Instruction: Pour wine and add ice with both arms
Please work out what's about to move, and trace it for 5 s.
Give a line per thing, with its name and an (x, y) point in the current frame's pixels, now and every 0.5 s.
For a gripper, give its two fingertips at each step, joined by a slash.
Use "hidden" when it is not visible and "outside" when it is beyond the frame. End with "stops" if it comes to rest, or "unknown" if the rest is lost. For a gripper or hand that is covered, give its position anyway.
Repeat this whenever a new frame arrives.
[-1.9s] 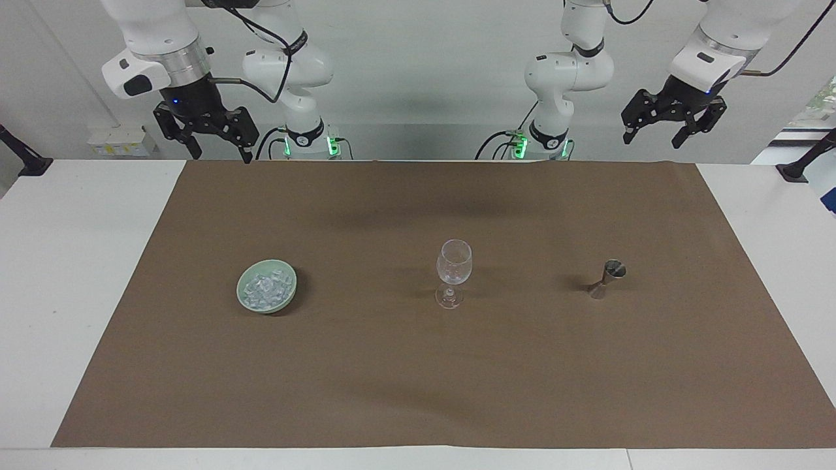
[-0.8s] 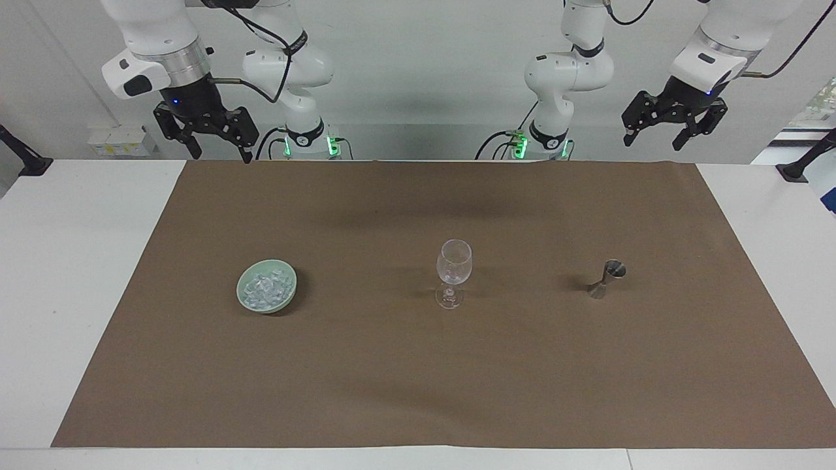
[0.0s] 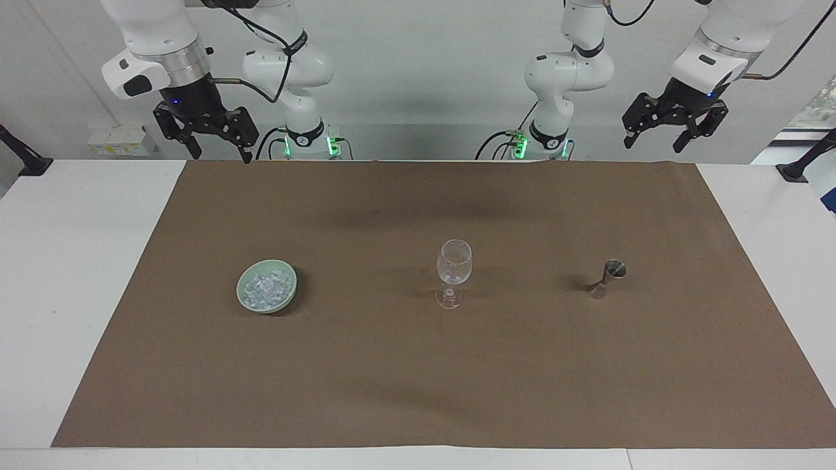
robot's left gripper: (630, 145)/(675, 148) (629, 145)/(675, 149) (629, 146)/(674, 150) (628, 149)/(674, 153) (628, 156)/(673, 160) (632, 177)/(673, 177) (647, 200)/(674, 185) (647, 217)/(661, 193) (644, 231)/(652, 200) (651, 242)/(654, 206) (663, 256)/(660, 220)

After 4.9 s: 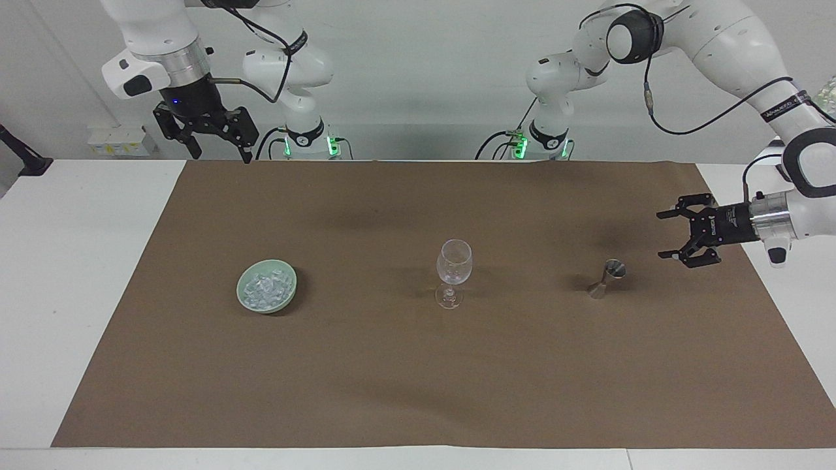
robot's left gripper: (662, 254)/(659, 218) (666, 268)/(659, 232) (674, 280)/(662, 243) (670, 282)/(659, 245) (648, 286)/(638, 250) (642, 294)/(633, 259) (630, 294)/(621, 262) (621, 293)/(613, 261) (617, 293)/(610, 261) (613, 293)/(606, 262) (608, 292)/(602, 262)

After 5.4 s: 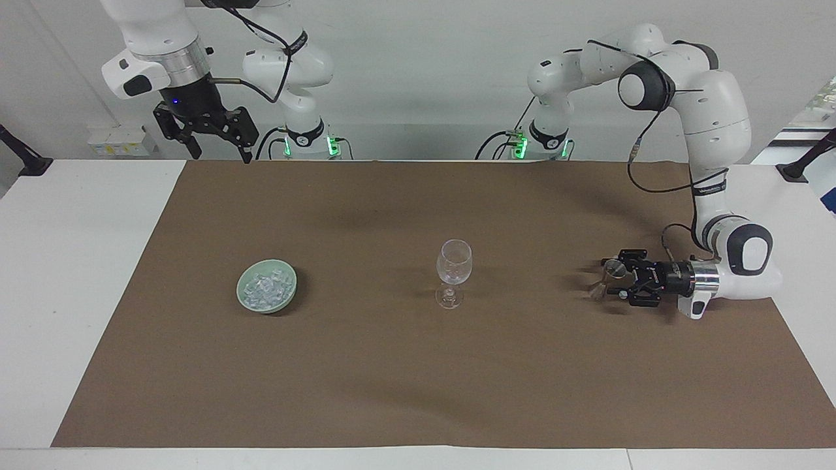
metal jigger: (607, 279) (607, 279) (607, 279) (607, 279) (606, 278) (607, 278) (609, 277) (613, 270) (614, 261) (600, 252) (574, 248)
robot's left gripper: (609, 290)/(603, 264) (607, 289)/(602, 266) (606, 288)/(601, 267) (605, 286)/(602, 269) (604, 284)/(601, 271) (604, 282)/(602, 274) (605, 282)/(603, 273) (611, 276)/(609, 267) (611, 267)/(609, 258) (598, 257)/(596, 248) (570, 255)/(568, 245)

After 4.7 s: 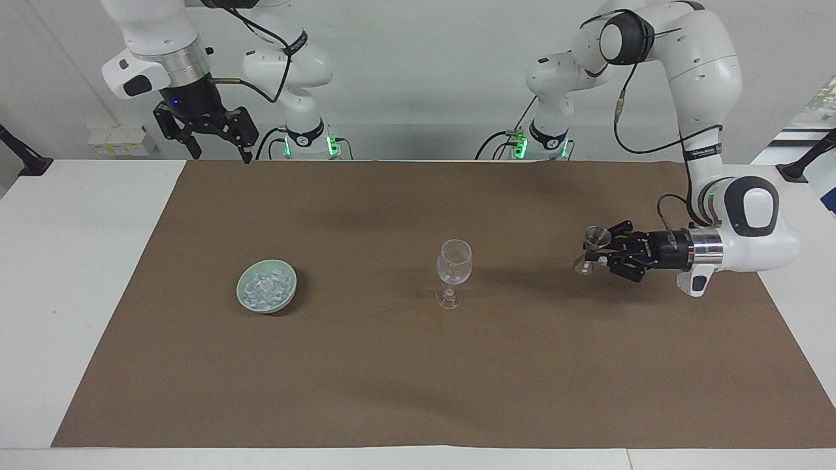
metal jigger: (590, 251) (565, 247) (538, 244) (527, 238) (514, 234) (503, 237) (494, 240) (486, 242) stops
robot's left gripper: (587, 257)/(585, 247) (561, 253)/(559, 243) (536, 251)/(534, 241) (524, 245)/(521, 234) (512, 243)/(509, 232) (499, 247)/(496, 236) (491, 251)/(488, 241) (486, 252)/(483, 242) stops

